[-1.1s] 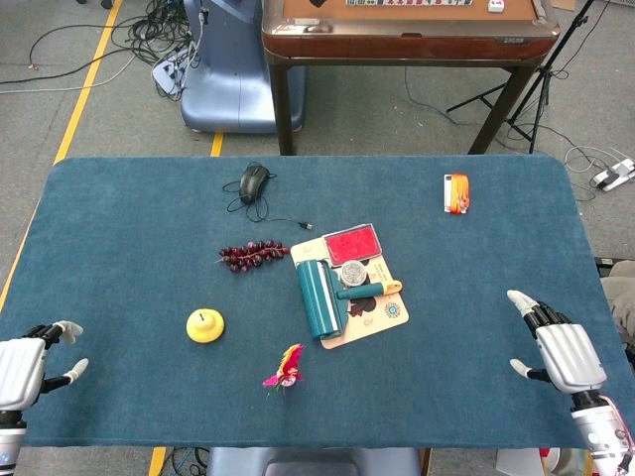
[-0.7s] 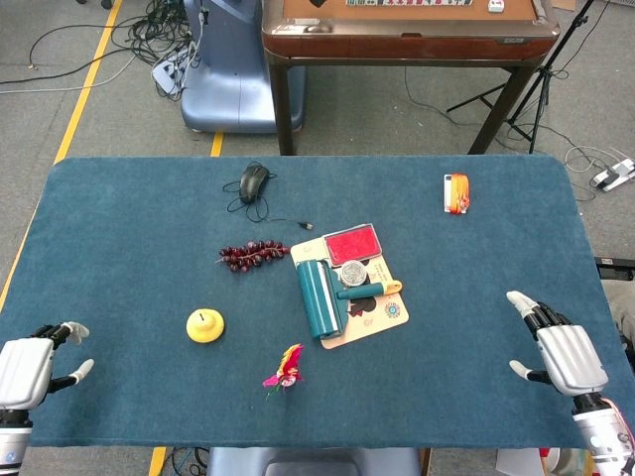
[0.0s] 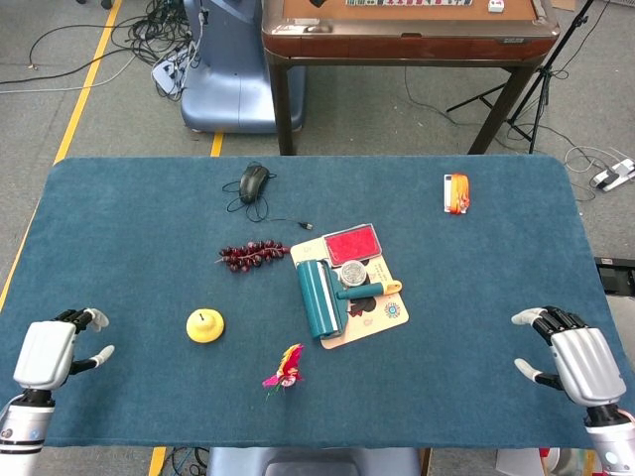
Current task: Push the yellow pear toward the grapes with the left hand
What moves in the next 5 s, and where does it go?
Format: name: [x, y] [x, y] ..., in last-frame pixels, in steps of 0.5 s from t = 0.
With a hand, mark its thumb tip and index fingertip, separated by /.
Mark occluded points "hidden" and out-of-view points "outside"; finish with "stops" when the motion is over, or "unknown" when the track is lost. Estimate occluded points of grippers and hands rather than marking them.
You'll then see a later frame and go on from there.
yellow pear: [205, 325] [205, 325] [205, 325] [205, 325] [205, 325] [207, 324] [214, 318] [223, 312] [229, 306] stops
left hand: [113, 348]/[107, 323] [144, 340]/[132, 320] [169, 341]/[161, 321] [180, 339]/[177, 317] [185, 335]/[185, 314] [193, 335]/[192, 315] [201, 332]/[201, 311] [209, 323]/[208, 301] [219, 320]/[217, 298] [228, 322]/[227, 298] [222, 321]/[220, 297]
right hand: [516, 361]/[512, 320] [516, 361]/[513, 323] [515, 363]/[512, 324] [520, 361]/[517, 323] [524, 359]/[522, 321] stops

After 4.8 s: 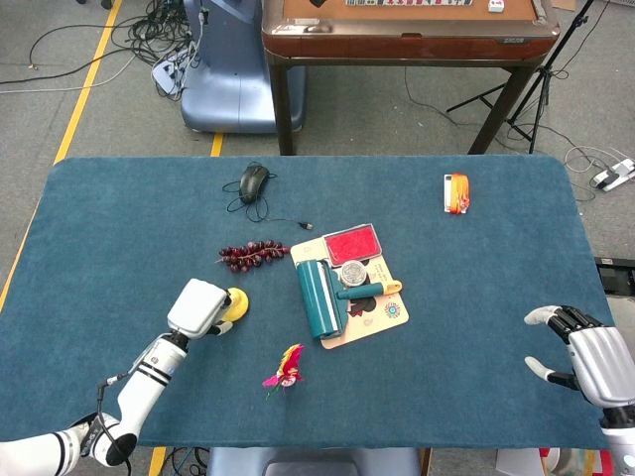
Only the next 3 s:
yellow pear: [230, 304] [230, 304] [239, 303] [247, 302] stops
left hand: [231, 324]/[230, 300] [202, 313]/[200, 291] [217, 308]/[215, 286] [231, 308]/[229, 286] [237, 315]/[235, 293] [197, 323]/[195, 301] [122, 350]/[121, 314]

